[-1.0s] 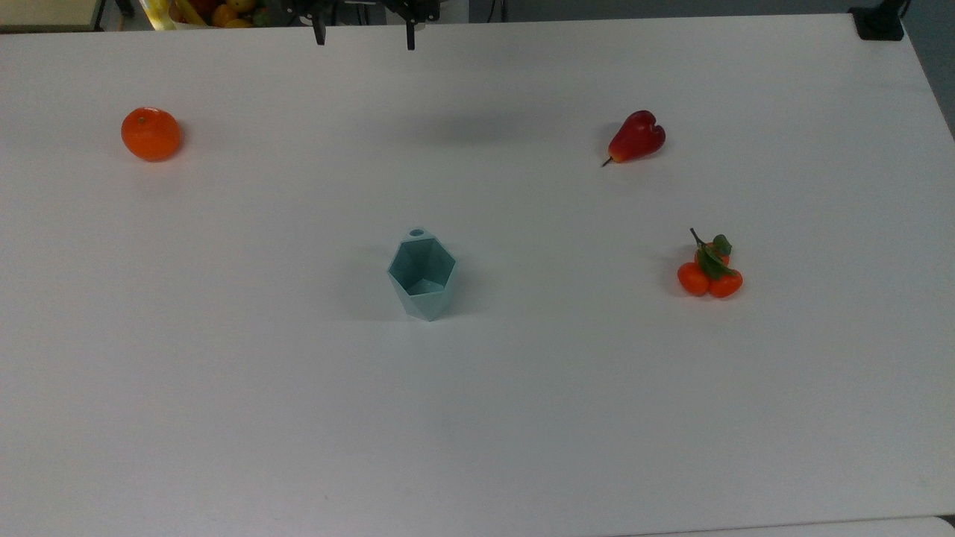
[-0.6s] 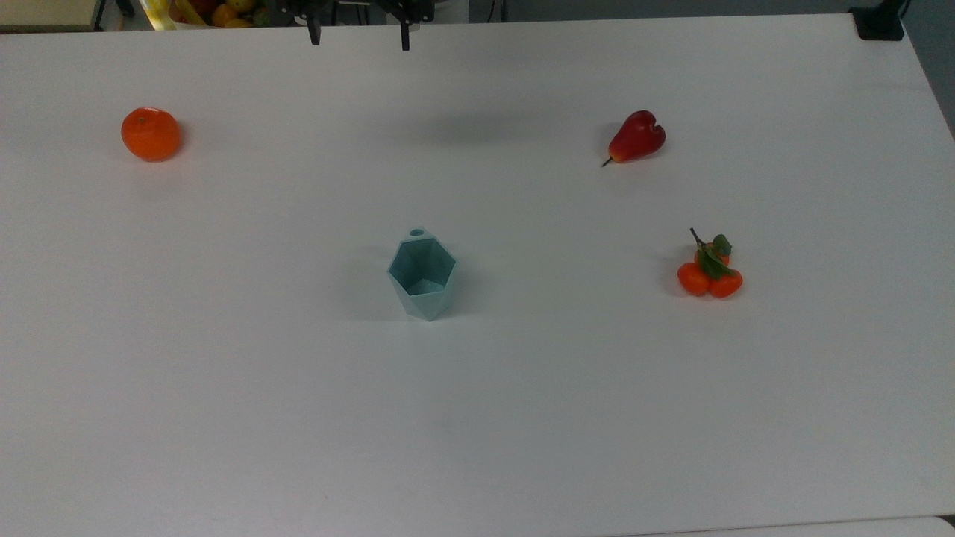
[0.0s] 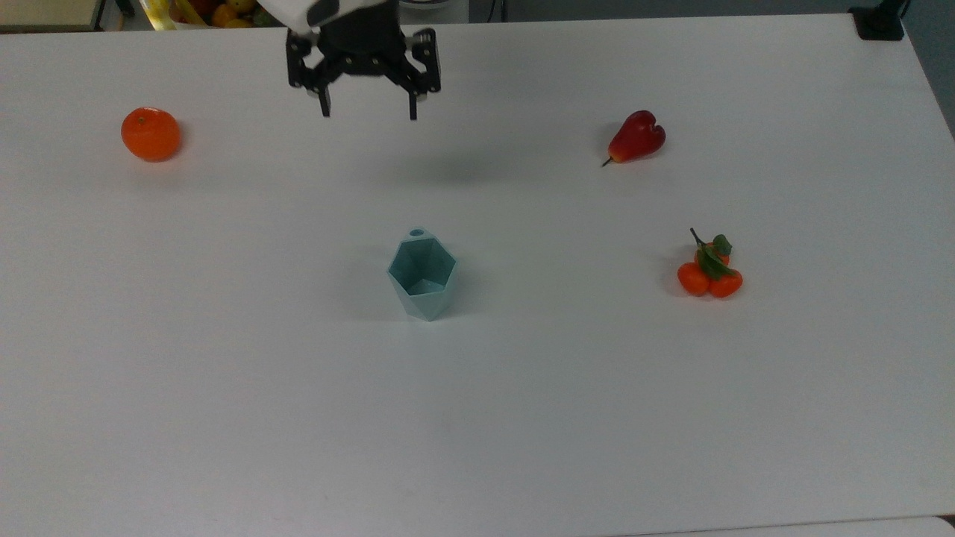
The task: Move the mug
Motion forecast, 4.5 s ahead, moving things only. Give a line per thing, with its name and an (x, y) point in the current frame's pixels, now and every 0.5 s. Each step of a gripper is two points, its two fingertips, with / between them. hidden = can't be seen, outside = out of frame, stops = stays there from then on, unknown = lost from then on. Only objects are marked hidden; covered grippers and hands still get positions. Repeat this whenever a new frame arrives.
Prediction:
teal hexagonal mug: (424, 276) (424, 276) (424, 276) (419, 280) (414, 252) (408, 200) (411, 165) (418, 170) stops
gripper: (331, 112)/(409, 114) (368, 199)/(437, 197) (383, 239)/(431, 237) (403, 248)/(421, 248) (401, 243)/(420, 243) (396, 166)/(415, 167) (407, 138)/(424, 140) (407, 141)/(428, 144) (386, 116)/(447, 126) (348, 70)/(425, 79)

